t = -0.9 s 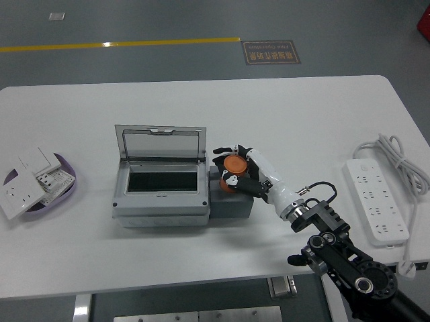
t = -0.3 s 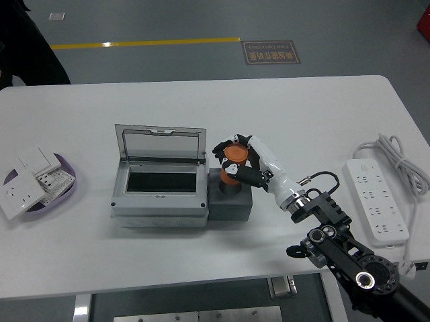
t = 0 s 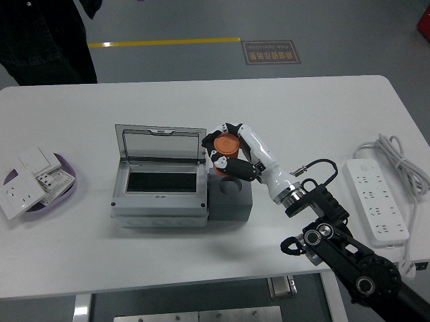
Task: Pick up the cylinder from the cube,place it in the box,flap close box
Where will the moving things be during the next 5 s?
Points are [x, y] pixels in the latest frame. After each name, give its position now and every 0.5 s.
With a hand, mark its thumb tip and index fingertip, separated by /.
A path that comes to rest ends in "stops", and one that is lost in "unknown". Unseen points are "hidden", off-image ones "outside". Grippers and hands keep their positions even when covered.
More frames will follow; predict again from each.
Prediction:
orange cylinder: [225, 155] [169, 162] [163, 175] [174, 180] [173, 182] [162, 188] hidden hidden hidden hidden hidden
transparent hinged box lid: [161, 143] [161, 143] [161, 143] [161, 143] [161, 143] [161, 143] [161, 143] [161, 143] [160, 147] [161, 178] [161, 178]
white and black robot hand: [212, 153]/[204, 141] [147, 172]/[138, 156] [143, 188]/[134, 167] [154, 192]/[145, 170] [153, 193]/[140, 171] [144, 189]/[140, 164] [144, 146]/[141, 119] [151, 129]/[149, 101] [159, 155]/[155, 129] [157, 203]/[150, 175] [163, 184]/[156, 161]
human hand on the left: outside [73, 70]/[71, 78] [135, 116]/[116, 146] [139, 126]/[118, 159] [141, 126]/[118, 160] [144, 126]/[119, 160] [143, 125]/[119, 160] [143, 125]/[119, 161] [144, 129]/[118, 161] [143, 134]/[118, 165] [106, 91]/[88, 117]
human hand on the right: outside [197, 61]/[201, 68] [193, 127]/[210, 153] [191, 128]/[207, 160] [192, 128]/[207, 161] [196, 129]/[208, 162] [198, 127]/[208, 161] [199, 127]/[207, 161] [198, 131]/[209, 162] [193, 139]/[210, 162] [200, 108]/[210, 123]

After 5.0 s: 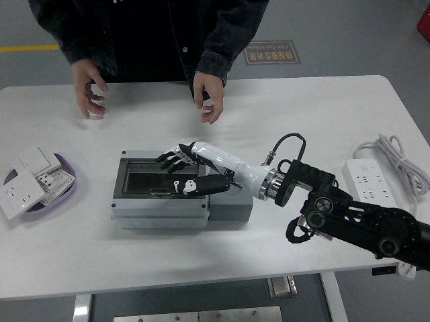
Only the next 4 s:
white and black robot hand: [163, 184]/[156, 161] [238, 158]/[231, 132] [303, 138]/[298, 107] [329, 129]/[327, 95] [328, 127]/[328, 89] [326, 126]/[327, 89] [329, 126]/[330, 91] [335, 126]/[335, 90] [338, 123]/[337, 87]

